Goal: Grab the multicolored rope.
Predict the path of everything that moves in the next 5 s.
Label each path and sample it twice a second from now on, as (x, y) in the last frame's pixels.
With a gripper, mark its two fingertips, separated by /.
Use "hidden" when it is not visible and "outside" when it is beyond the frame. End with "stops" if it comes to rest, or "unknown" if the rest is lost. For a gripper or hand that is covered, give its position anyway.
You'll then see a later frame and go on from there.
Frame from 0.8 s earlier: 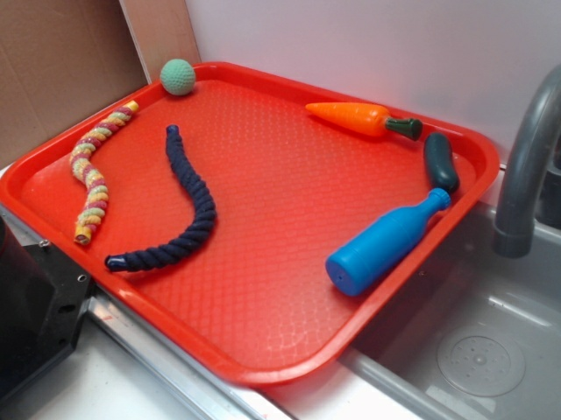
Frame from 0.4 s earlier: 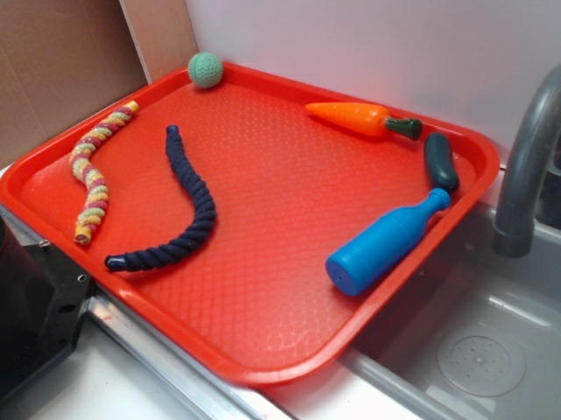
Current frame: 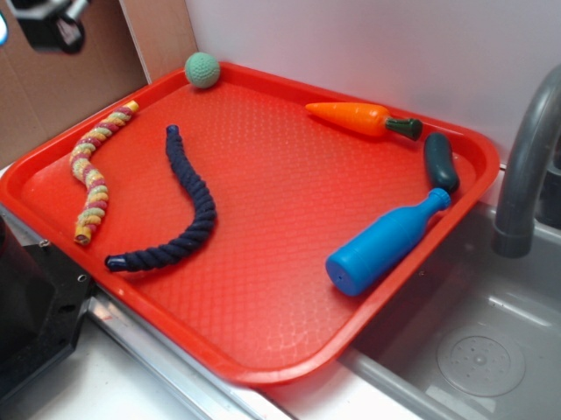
robot's right gripper: outside/(60, 44) (23, 150)/(88, 147) (55, 180)/(106, 180) (74, 182)/(98, 183) (56, 123)/(108, 125) (112, 153)/(172, 149) (63, 143)/(127, 143) (41, 147)/(105, 146) (50, 187)/(109, 188) (52, 209)/(108, 213) (73, 212)/(109, 216)

